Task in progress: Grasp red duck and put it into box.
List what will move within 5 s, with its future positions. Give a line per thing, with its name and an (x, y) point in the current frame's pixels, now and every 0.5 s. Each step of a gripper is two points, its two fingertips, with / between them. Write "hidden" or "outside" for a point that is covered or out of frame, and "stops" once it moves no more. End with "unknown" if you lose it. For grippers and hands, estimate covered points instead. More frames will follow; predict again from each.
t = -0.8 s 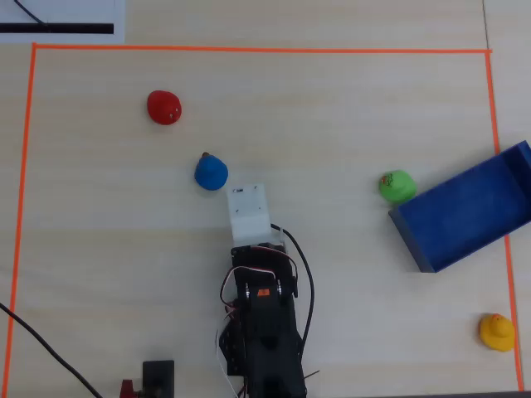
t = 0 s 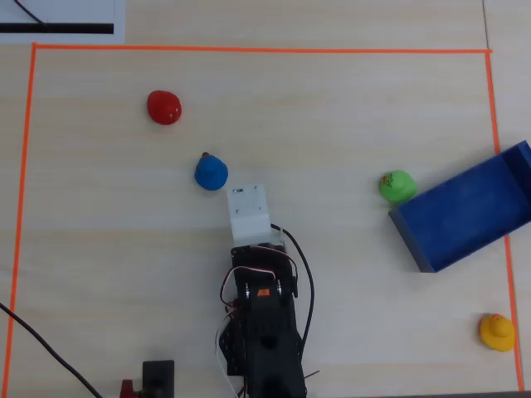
red duck: (164, 108) (164, 108) (164, 108) (164, 108) (164, 108) (164, 108) (164, 108) hidden hidden (170, 95) hidden
gripper: (258, 247)/(254, 248) (258, 247)/(254, 248) (258, 247)/(254, 248) (258, 247)/(254, 248) (258, 247)/(254, 248) (258, 247)/(258, 248) (225, 187)/(216, 189) (164, 106)/(143, 111) (168, 101)/(146, 106) (189, 85)/(164, 89) (191, 81)/(165, 84)

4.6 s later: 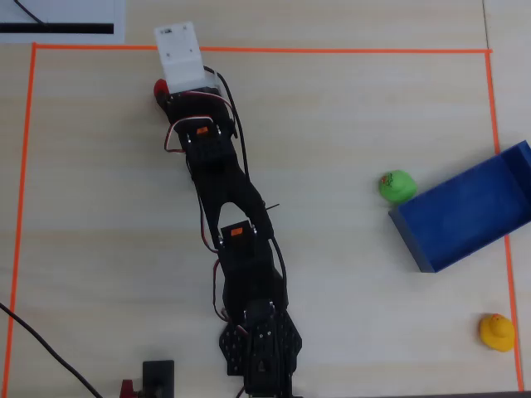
red duck: (170, 95) hidden hidden hidden hidden hidden hidden (443, 215) stops
gripper: (190, 84)/(165, 88) (190, 81)/(165, 85) (184, 108)/(176, 109) (204, 85)/(198, 84) (366, 65)/(360, 61) (501, 192)/(498, 186) (471, 211)/(469, 206) (481, 206)/(467, 177) (321, 107)/(321, 107) (258, 234)/(258, 234) (257, 247)/(257, 247)

